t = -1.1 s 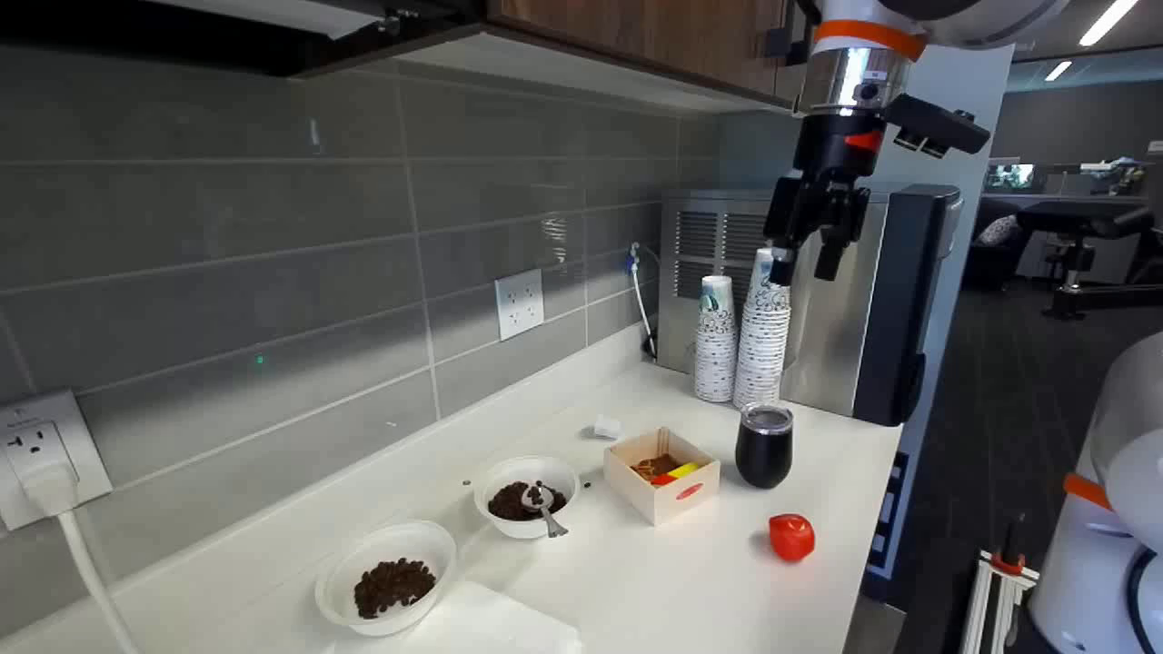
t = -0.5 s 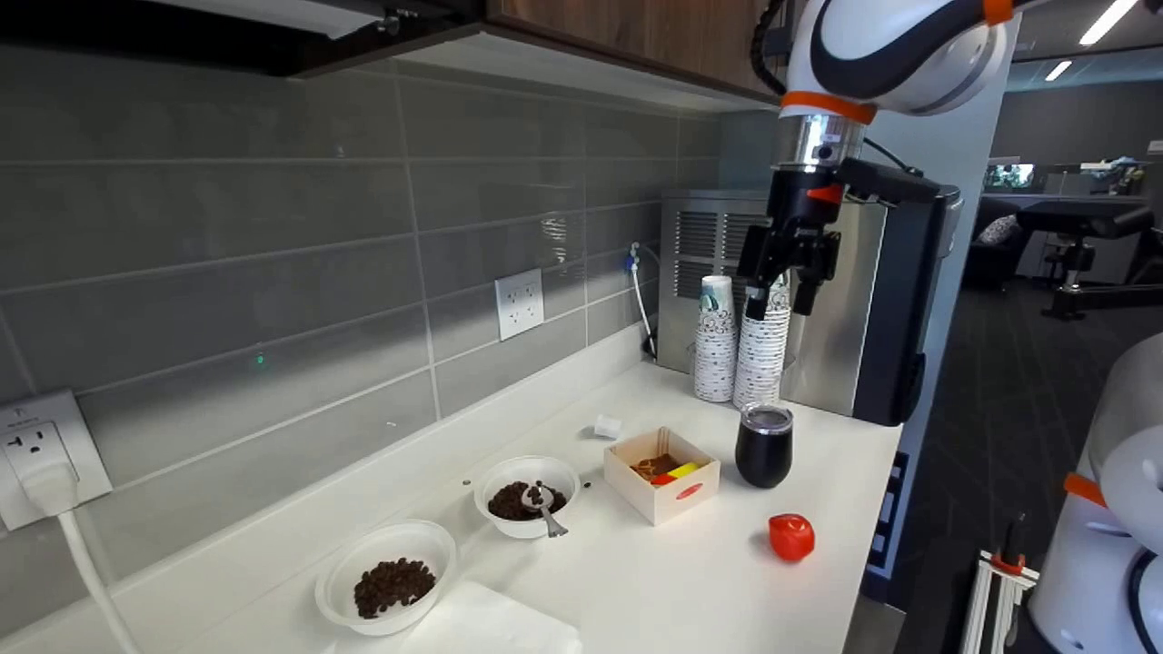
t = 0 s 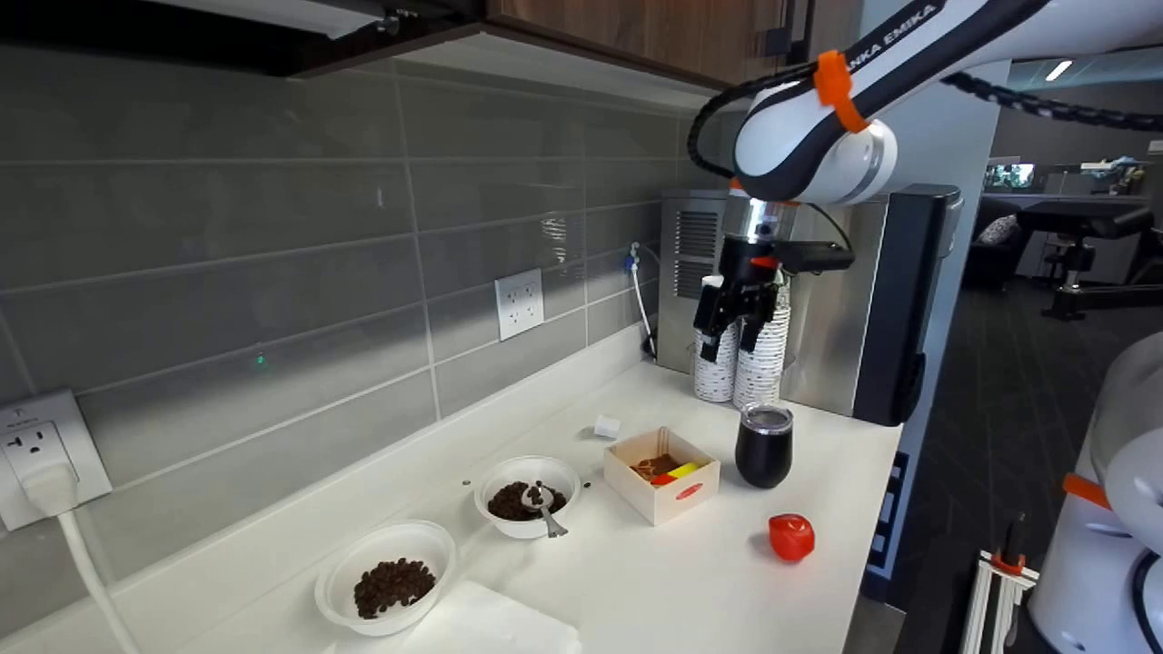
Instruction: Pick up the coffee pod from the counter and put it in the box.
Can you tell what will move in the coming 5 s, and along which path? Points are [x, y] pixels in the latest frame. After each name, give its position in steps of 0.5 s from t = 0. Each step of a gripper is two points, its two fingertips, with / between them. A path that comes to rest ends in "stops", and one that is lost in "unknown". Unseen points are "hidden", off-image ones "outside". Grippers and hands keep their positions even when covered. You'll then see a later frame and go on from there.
white coffee pod: [607, 427] [607, 427] [607, 427] [607, 427] [607, 427] [608, 425] [612, 413] [625, 404] [638, 410] [644, 427] [651, 444]
gripper: [746, 351]/[711, 361] [687, 360]/[666, 373] [644, 365]/[629, 380] [627, 389]/[610, 406] [617, 409]/[600, 426] [603, 420]/[592, 430] [607, 416]/[596, 425] [613, 396]/[601, 404] [648, 418]/[636, 426] [668, 444]/[656, 453] [658, 442]/[642, 454]

